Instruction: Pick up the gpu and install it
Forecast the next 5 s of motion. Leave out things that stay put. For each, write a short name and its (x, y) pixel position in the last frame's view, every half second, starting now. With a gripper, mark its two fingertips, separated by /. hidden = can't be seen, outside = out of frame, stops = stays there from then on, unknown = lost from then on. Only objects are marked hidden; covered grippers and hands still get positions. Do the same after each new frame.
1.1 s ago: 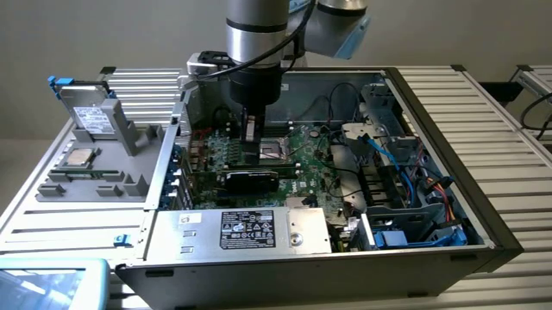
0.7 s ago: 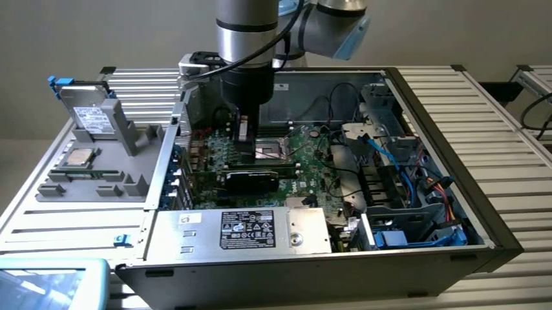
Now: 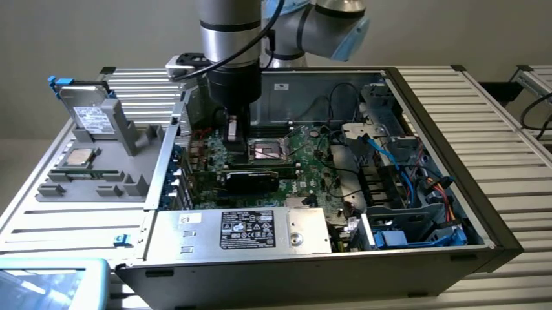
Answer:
gripper: (241, 160)/(241, 161) (232, 161)/(232, 161) (231, 163)/(231, 164) (231, 165)/(231, 166) (232, 167)/(232, 168) (232, 169)/(232, 170) (232, 172)/(232, 173) (232, 173)/(232, 174) (233, 166)/(233, 167) (243, 165)/(243, 165) (252, 164)/(251, 165)

